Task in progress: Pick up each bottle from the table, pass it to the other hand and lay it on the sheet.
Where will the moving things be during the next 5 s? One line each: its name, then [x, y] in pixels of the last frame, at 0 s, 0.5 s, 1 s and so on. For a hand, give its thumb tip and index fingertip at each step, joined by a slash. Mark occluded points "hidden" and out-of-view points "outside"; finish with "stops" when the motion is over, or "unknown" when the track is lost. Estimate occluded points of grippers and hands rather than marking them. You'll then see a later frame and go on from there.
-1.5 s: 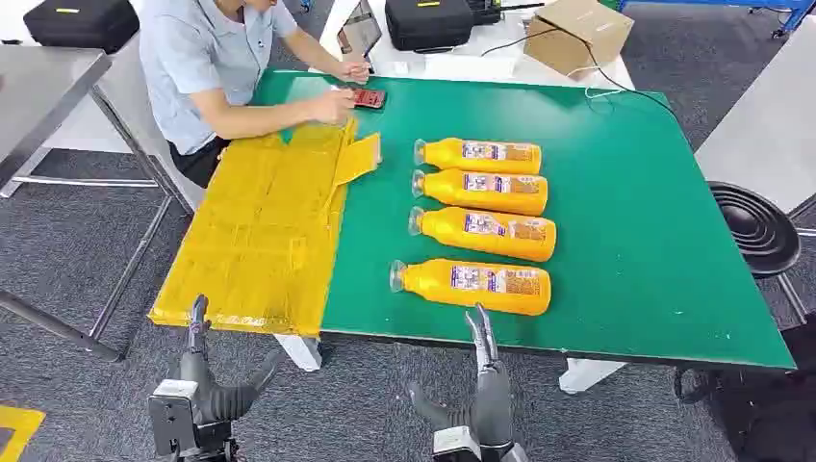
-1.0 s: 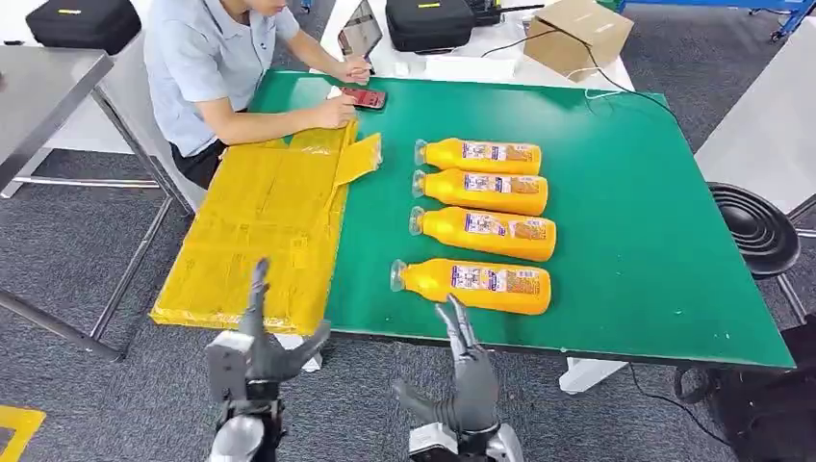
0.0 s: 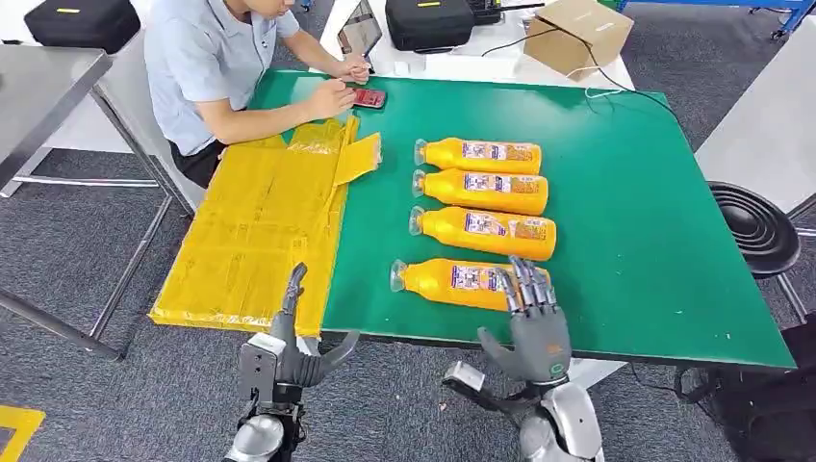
orange detergent bottle: [474, 285] [474, 285] [474, 285] [474, 285] [476, 276] [465, 277] [449, 278] [412, 276] [375, 274] [354, 289] [332, 304]
left robot hand: [356, 333]/[303, 264] [360, 332]/[308, 261] [363, 332]/[312, 258] [370, 329]/[319, 255] [367, 328]/[318, 253] [347, 317]/[301, 263] [336, 311]/[293, 271] [360, 327]/[321, 274] [384, 343]/[349, 277] [374, 336]/[341, 269] [364, 328]/[333, 262]
right robot hand: [481, 331]/[498, 271] [483, 323]/[499, 261] [485, 315]/[500, 251] [479, 311]/[492, 251] [482, 304]/[486, 254] [473, 309]/[479, 260] [460, 314]/[466, 265] [429, 315]/[429, 261] [398, 317]/[393, 258] [385, 328]/[373, 269] [371, 340]/[352, 281]

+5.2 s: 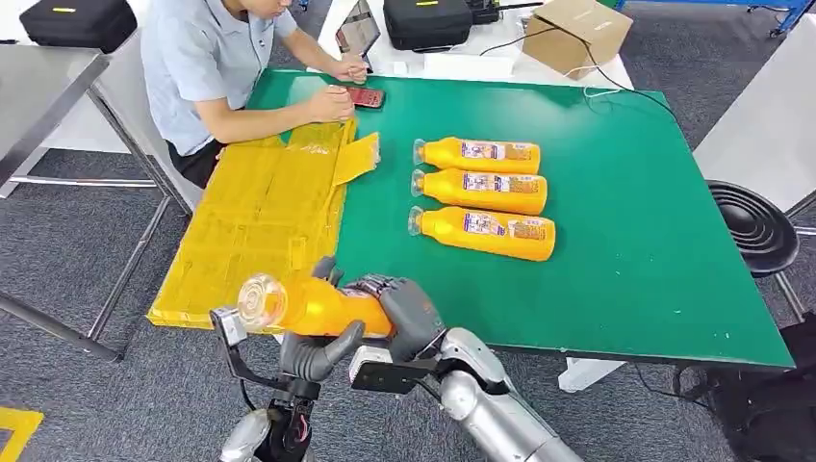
orange detergent bottle: [324, 310] [304, 289] [283, 268] [261, 227] [243, 248] [249, 251] [255, 255] stops
orange detergent bottle: [486, 232] [486, 232] [486, 232] [486, 232] [486, 232] [486, 232] [486, 232] [488, 238] [488, 256] [481, 280] [484, 280]
left robot hand: [360, 325]/[330, 259] [336, 296]/[290, 261] [312, 267]/[250, 264] [286, 247]/[247, 206] [269, 266]/[261, 216] [286, 255]/[271, 195] [304, 245]/[282, 173] [290, 220]/[248, 143] [252, 219]/[182, 150] [249, 288]/[169, 228] [261, 294]/[175, 233]
right robot hand: [366, 345]/[344, 286] [351, 355]/[338, 281] [336, 365]/[333, 275] [336, 378]/[329, 278] [327, 398]/[312, 294] [325, 405]/[308, 302] [323, 411]/[304, 310] [325, 416]/[309, 315] [368, 392]/[367, 298] [463, 328]/[488, 257] [492, 319]/[520, 251]
human hand on the left: [344, 89]/[353, 98] [343, 88]/[350, 95] [342, 86]/[346, 92] [341, 86]/[346, 92] [341, 86]/[347, 92] [343, 84]/[351, 87] [344, 82]/[354, 81] [380, 137]/[386, 143] [422, 202]/[425, 219] [401, 150]/[405, 164] [363, 105]/[374, 113]

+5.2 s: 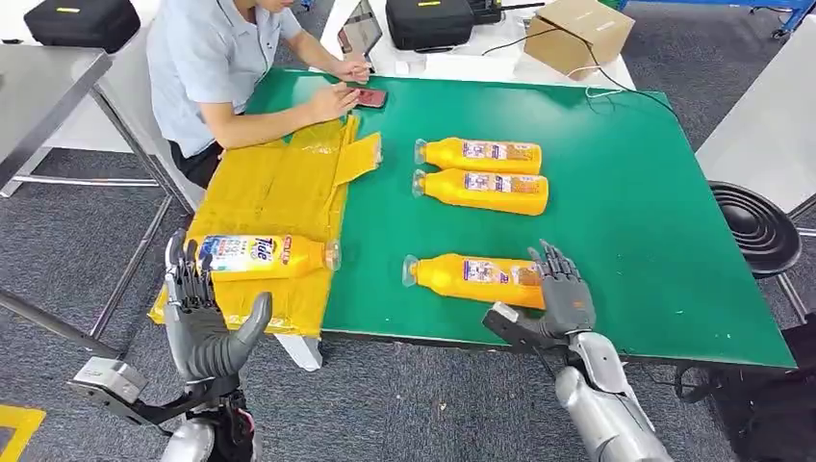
orange detergent bottle: [259, 257] [259, 257] [259, 257] [259, 257] [261, 195] [283, 124] stops
orange detergent bottle: [486, 280] [485, 269] [464, 267] [427, 239] [360, 279] [311, 306] [305, 303] [298, 294] [286, 264] [261, 236] [263, 251]
left robot hand: [267, 295]/[179, 232] [275, 285]/[192, 217] [288, 285]/[228, 232] [338, 314]/[288, 251] [355, 327]/[310, 262] [347, 324]/[315, 257] [338, 319]/[318, 263] [328, 312]/[298, 266] [312, 295]/[264, 250] [282, 256]/[261, 209] [282, 272]/[271, 222]
right robot hand: [501, 317]/[530, 250] [510, 301]/[525, 251] [492, 310]/[507, 260] [450, 291]/[469, 236] [401, 326]/[408, 265] [375, 352]/[361, 284] [354, 372]/[342, 288] [353, 380]/[350, 294] [399, 371]/[377, 307] [402, 360]/[399, 288] [398, 360]/[395, 290]
human hand on the left: [348, 87]/[361, 93] [349, 93]/[361, 98] [349, 93]/[361, 98] [273, 217]/[256, 245] [263, 171]/[250, 190] [281, 105]/[271, 124] [284, 105]/[280, 133] [274, 160]/[282, 171] [273, 159]/[280, 170] [274, 145]/[280, 157] [309, 115]/[318, 127]
human hand on the right: [362, 68]/[369, 75] [361, 70]/[367, 79] [361, 70]/[367, 79] [362, 68]/[369, 75] [362, 67]/[369, 75] [362, 66]/[369, 75] [360, 67]/[367, 76] [354, 71]/[364, 79] [358, 74]/[368, 89] stops

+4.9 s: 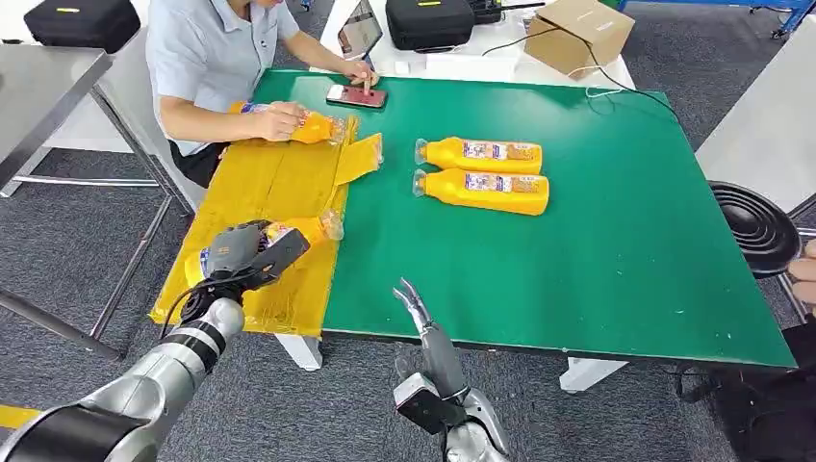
orange detergent bottle: [261, 249] [272, 260] [274, 262] [274, 262] [274, 262] [273, 261] [267, 194] [258, 172] [257, 161] [260, 151] [261, 148]
orange detergent bottle: [483, 191] [483, 191] [485, 192] [477, 270] [474, 285] [479, 274] [482, 268] [472, 265] [445, 260] [388, 285] [344, 314]
left robot hand: [277, 271]/[267, 222] [301, 279]/[290, 221] [321, 265]/[287, 198] [256, 206]/[175, 162] [245, 220]/[152, 175] [268, 230]/[182, 175] [284, 233]/[204, 174] [291, 234]/[215, 175] [325, 265]/[275, 211] [369, 324]/[321, 271] [377, 350]/[329, 268]
right robot hand: [398, 361]/[394, 290] [400, 357]/[399, 293] [404, 359]/[406, 295] [410, 363]/[435, 291] [468, 321]/[491, 249] [490, 310]/[504, 245] [494, 297]/[511, 243] [492, 294]/[503, 248] [463, 301]/[478, 249] [415, 331]/[424, 265] [380, 362]/[374, 291]
human hand on the left: [297, 108]/[306, 120] [357, 139]/[367, 153] [417, 170]/[417, 188] [414, 241]/[411, 265] [404, 239]/[396, 268] [318, 238]/[317, 267] [293, 182]/[283, 207] [283, 161]/[273, 184] [280, 149]/[271, 171] [274, 88]/[273, 103] [308, 68]/[318, 81]
human hand on the right: [357, 77]/[367, 93] [356, 81]/[366, 95] [357, 78]/[366, 89] [356, 76]/[364, 85] [354, 76]/[357, 87] [354, 80]/[361, 93] [356, 85]/[366, 99] [349, 88]/[356, 104] [350, 79]/[359, 92] [353, 71]/[362, 80] [354, 69]/[365, 74]

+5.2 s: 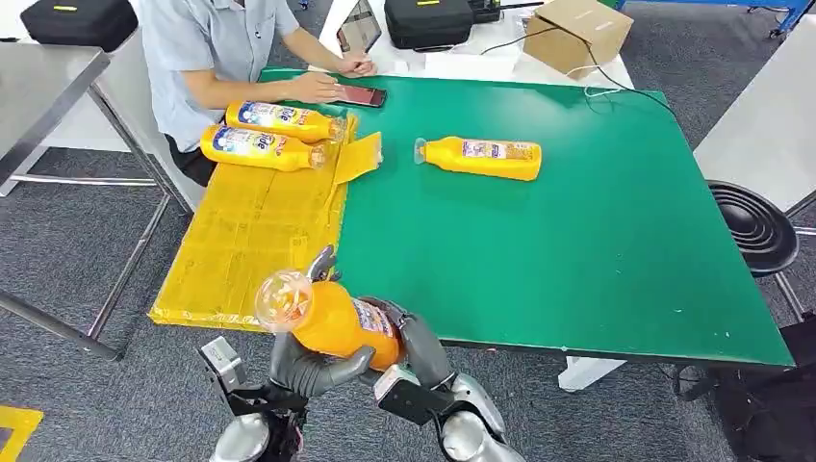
orange detergent bottle: [334, 322] [334, 322] [309, 292] [285, 263] [265, 242] [266, 253] [272, 259] [277, 267] stops
orange detergent bottle: [481, 157] [481, 157] [483, 157] [486, 158] [488, 157] [486, 152] [486, 152] [486, 152] [486, 152] [488, 197] [478, 260]
left robot hand: [371, 350]/[331, 249] [362, 341]/[358, 278] [338, 313]/[330, 254] [315, 286]/[302, 230] [297, 265]/[283, 214] [303, 272]/[298, 228] [317, 275]/[315, 226] [345, 272]/[337, 210] [302, 205]/[259, 152] [182, 229]/[95, 172] [207, 262]/[88, 207]
right robot hand: [370, 371]/[360, 300] [362, 369]/[362, 299] [359, 370]/[355, 295] [356, 371]/[348, 292] [352, 373]/[339, 291] [347, 379]/[330, 298] [344, 382]/[328, 300] [343, 381]/[328, 299] [349, 380]/[336, 298] [382, 372]/[395, 284] [474, 318]/[504, 253]
human hand on the left: [334, 80]/[347, 93] [337, 82]/[351, 93] [338, 83]/[351, 94] [339, 83]/[352, 95] [339, 83]/[349, 94] [317, 61]/[325, 72] [297, 36]/[305, 50] [307, 36]/[315, 53] [389, 100]/[394, 118] [445, 182]/[435, 200] [419, 239]/[401, 260]

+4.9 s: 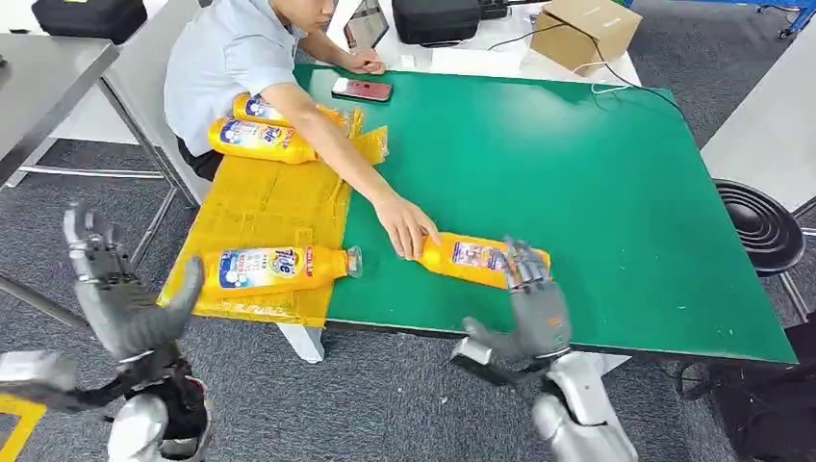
orange detergent bottle: [277, 269] [277, 269] [270, 213] [264, 177] stops
orange detergent bottle: [479, 259] [474, 262] [474, 262] [474, 262] [474, 262] [474, 259] [467, 247] [454, 230] [441, 212] [352, 271] [332, 280]
left robot hand: [198, 259]/[74, 204] [243, 274]/[144, 218] [268, 264]/[175, 202] [281, 260]/[198, 190] [295, 254]/[218, 183] [309, 248]/[236, 175] [316, 255]/[254, 180] [321, 270]/[274, 195] [325, 285]/[294, 211] [333, 294]/[304, 208] [342, 299]/[320, 205]
right robot hand: [465, 322]/[500, 257] [507, 305]/[523, 240] [502, 300]/[527, 237] [504, 299]/[527, 237] [505, 294]/[524, 237] [504, 288]/[519, 240] [494, 282]/[510, 236] [479, 275]/[498, 227] [463, 268]/[487, 218] [394, 315]/[403, 258] [377, 322]/[385, 262]
human hand on the left: [439, 239]/[421, 257] [340, 241]/[324, 274] [307, 212]/[289, 227] [294, 175]/[278, 190] [331, 96]/[335, 108] [348, 68]/[361, 80] [348, 74]/[360, 86] [345, 79]/[356, 92] [342, 83]/[352, 97] [348, 83]/[361, 94] [346, 84]/[358, 95]

